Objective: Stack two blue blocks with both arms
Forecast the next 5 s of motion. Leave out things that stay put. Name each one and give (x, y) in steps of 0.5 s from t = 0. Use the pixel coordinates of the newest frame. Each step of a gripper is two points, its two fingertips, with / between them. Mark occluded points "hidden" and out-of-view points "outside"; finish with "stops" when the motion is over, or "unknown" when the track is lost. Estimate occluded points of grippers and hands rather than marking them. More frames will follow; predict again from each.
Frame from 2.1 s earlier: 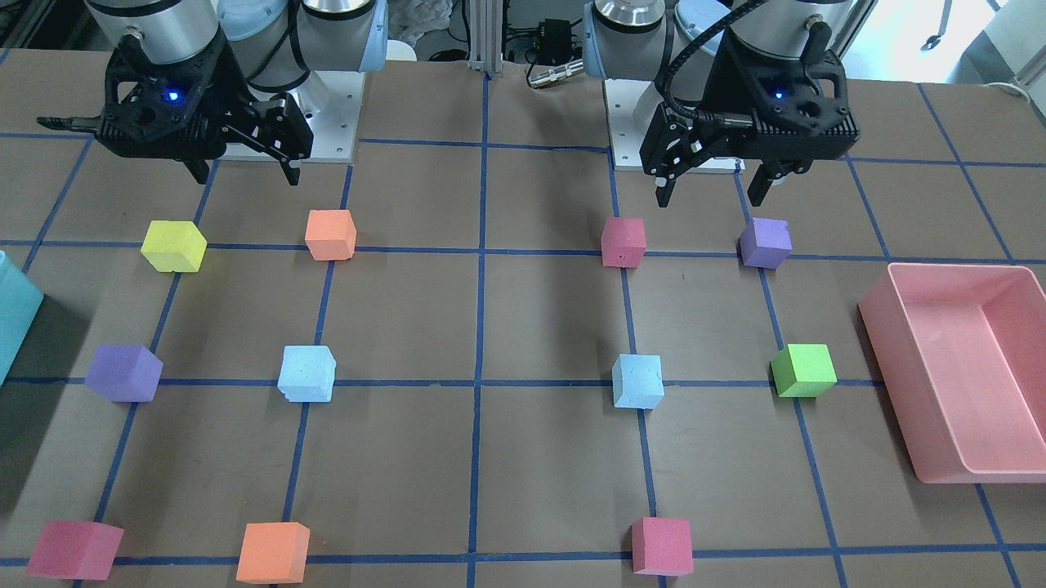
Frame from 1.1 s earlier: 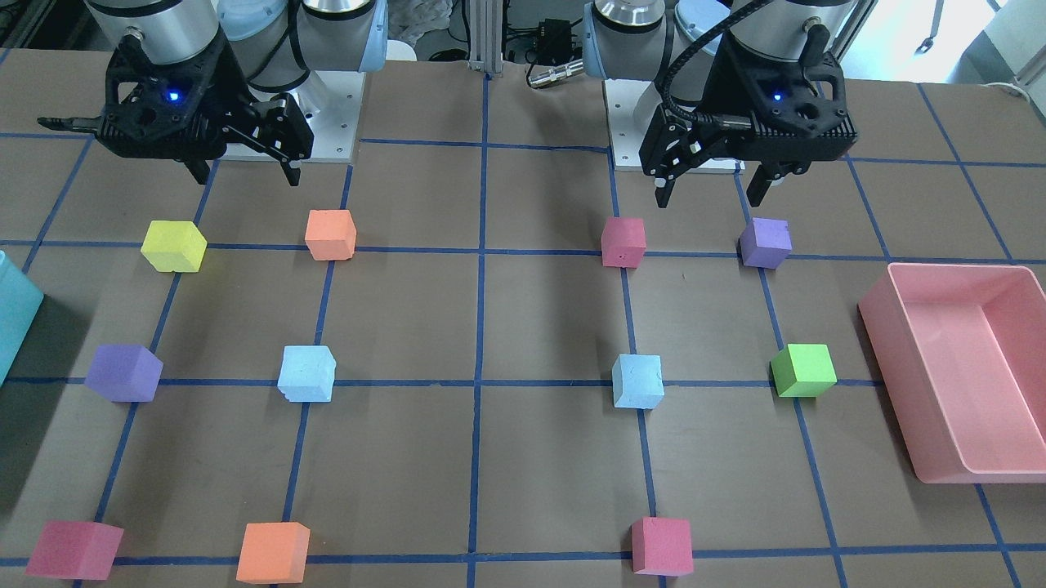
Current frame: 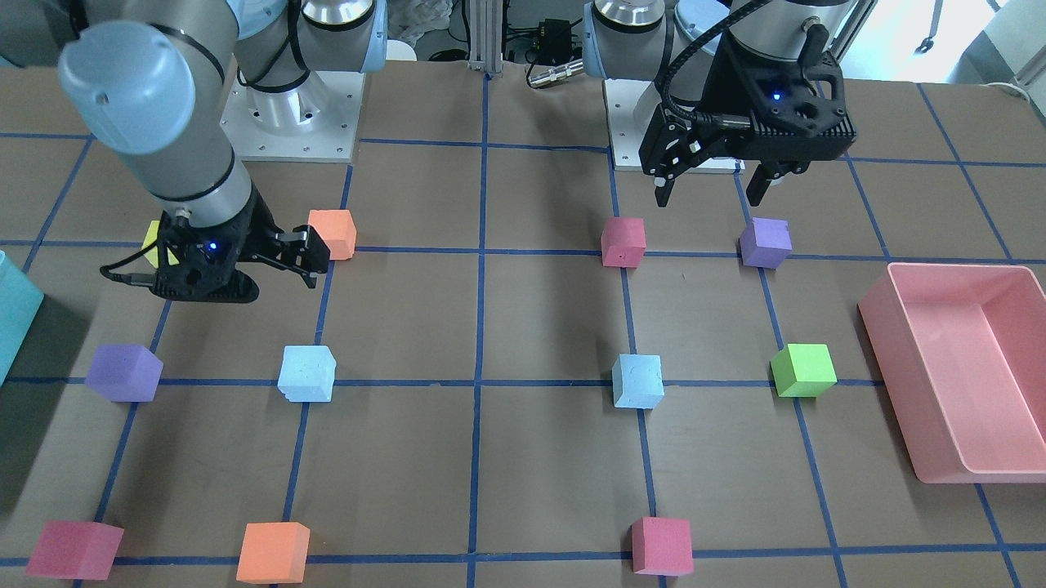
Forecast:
light blue block: (307, 374) (307, 374) (307, 374) (323, 366) (358, 349) (392, 332) hidden hidden (482, 271) stops
robot's right gripper: (310, 276)/(236, 274) (328, 331)/(261, 329) (337, 359)/(275, 359) (339, 372)/(281, 372) (326, 375)/(290, 375) (398, 334)/(363, 332) (481, 279)/(452, 278) (495, 262)/(467, 262) (501, 272)/(473, 271) (502, 276)/(470, 276) (511, 277)/(456, 276)

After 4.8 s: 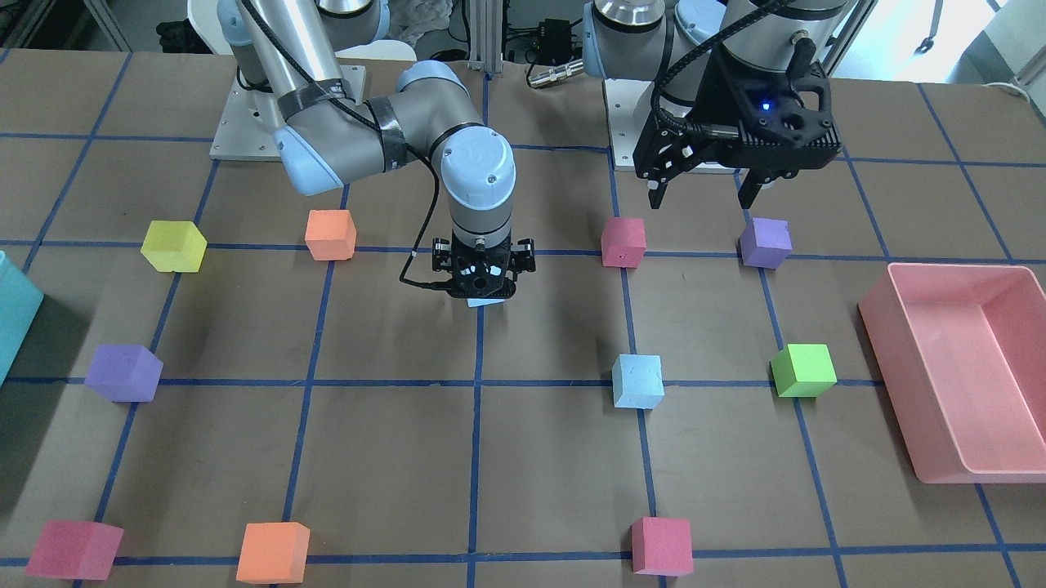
light blue block: (637, 381) (637, 381) (637, 381) (637, 381) (637, 381) (636, 381) (634, 381) (599, 357) (539, 313) (510, 285) (484, 260)
robot's left gripper: (741, 196)/(659, 198) (740, 198)/(658, 200) (720, 268)/(645, 269) (696, 344)/(632, 347) (680, 362)/(621, 363) (665, 361)/(623, 360) (660, 363)/(627, 362) (637, 346)/(604, 347) (569, 296)/(536, 301) (524, 243)/(494, 251) (515, 231)/(486, 240)
robot's right gripper: (512, 275)/(458, 275) (492, 287)/(434, 284) (381, 272)/(312, 264) (317, 238)/(236, 231) (297, 215)/(215, 209) (290, 207)/(208, 203) (270, 206)/(187, 204) (278, 190)/(196, 189) (277, 177)/(193, 176) stops

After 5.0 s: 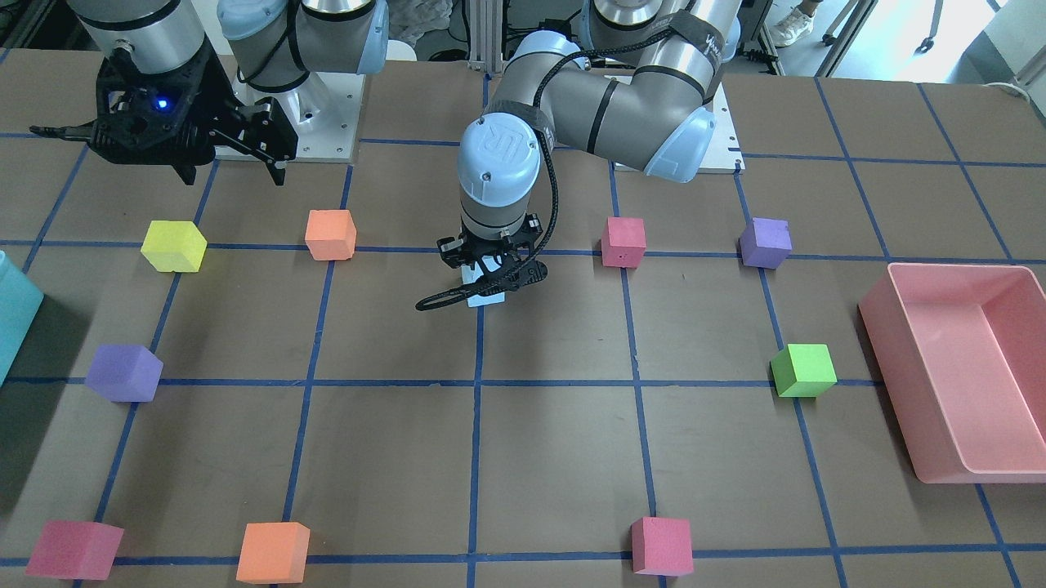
robot's left gripper: (516, 231)/(487, 240) (514, 234)/(484, 243) (515, 237)/(485, 245) (514, 238)/(485, 245) (521, 235)/(478, 246) (526, 231)/(470, 244) (564, 205)/(497, 216) (674, 175)/(596, 185) (741, 194)/(659, 199) (745, 201)/(664, 206) (748, 202)/(667, 208)

